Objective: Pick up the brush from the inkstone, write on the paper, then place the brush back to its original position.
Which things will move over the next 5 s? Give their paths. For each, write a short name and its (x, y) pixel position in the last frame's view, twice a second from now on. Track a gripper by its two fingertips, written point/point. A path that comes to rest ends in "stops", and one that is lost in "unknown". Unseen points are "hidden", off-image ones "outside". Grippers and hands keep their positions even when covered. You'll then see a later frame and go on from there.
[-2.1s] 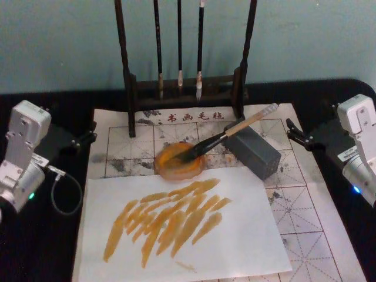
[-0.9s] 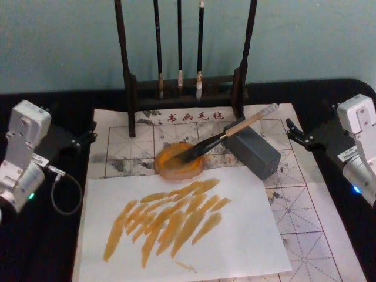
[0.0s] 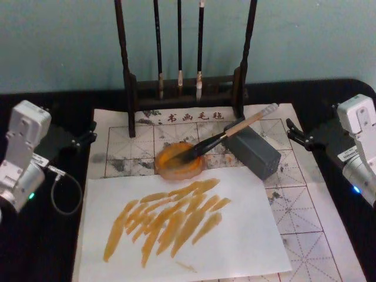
robot's right gripper: (289, 120)/(323, 101) (290, 119)/(324, 100) (290, 114)/(324, 101) (285, 117)/(312, 115) (275, 116)/(292, 127) (266, 108)/(281, 121) (255, 105)/(269, 119) (250, 101)/(263, 114) stops

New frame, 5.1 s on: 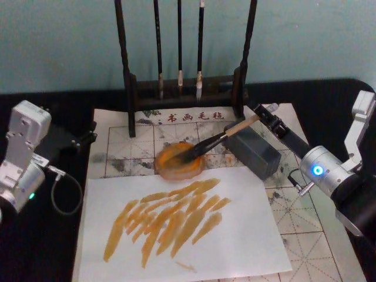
large calligraphy brush: (219, 137) (219, 137) (219, 137) (219, 137) (219, 136) (219, 136) (219, 136) (220, 131) (224, 127) (232, 133) (240, 152)
robot's right gripper: (252, 101)/(265, 116) (252, 101)/(265, 116) (252, 101)/(265, 116) (253, 103)/(263, 114) (257, 107)/(261, 111) (258, 108)/(260, 111) (257, 108)/(260, 111) (260, 101)/(262, 105) (266, 95)/(268, 98) (274, 95)/(276, 98) (280, 112)/(282, 114)

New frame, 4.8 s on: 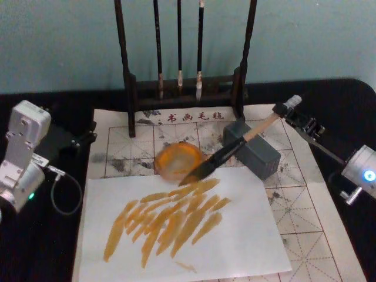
large calligraphy brush: (237, 144) (244, 165) (243, 177) (238, 189) (230, 195) (226, 198) (227, 200) (229, 200) (234, 197) (245, 189) (251, 184)
robot's right gripper: (278, 104)/(279, 107) (281, 121)/(282, 123) (276, 133)/(277, 133) (268, 142)/(269, 142) (257, 147)/(259, 147) (252, 149)/(254, 149) (251, 154)/(253, 154) (254, 154)/(255, 153) (262, 151)/(264, 150) (273, 144)/(275, 144) (280, 139)/(282, 139)

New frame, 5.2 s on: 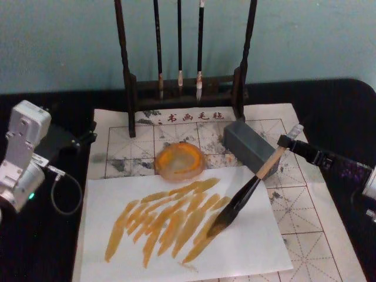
large calligraphy brush: (253, 182) (256, 169) (253, 163) (248, 158) (237, 146) (229, 131) (224, 130) (219, 130) (216, 133) (216, 135) (217, 136)
robot's right gripper: (282, 138)/(284, 137) (288, 125)/(289, 126) (287, 117)/(288, 118) (282, 117)/(284, 118) (274, 106)/(276, 109) (267, 96)/(270, 98) (260, 95)/(263, 98) (256, 96)/(259, 99) (254, 101)/(257, 104) (255, 103)/(257, 107) (255, 107)/(258, 111)

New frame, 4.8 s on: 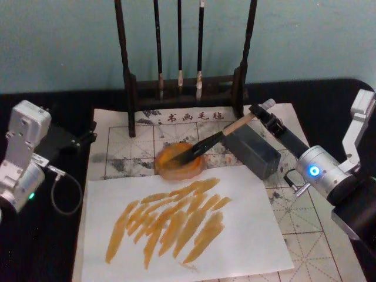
robot's right gripper: (255, 105)/(258, 109) (256, 111)/(259, 114) (257, 111)/(260, 115) (258, 111)/(260, 115) (258, 111)/(260, 114) (257, 110)/(261, 115) (253, 105)/(263, 118) (252, 104)/(265, 120) (258, 100)/(273, 115) (272, 119)/(297, 120) (281, 131)/(311, 124)

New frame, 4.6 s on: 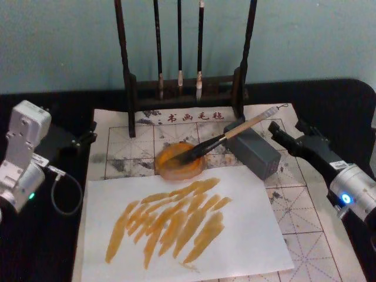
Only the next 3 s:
robot's right gripper: (273, 124)/(300, 121) (282, 130)/(312, 124) stops

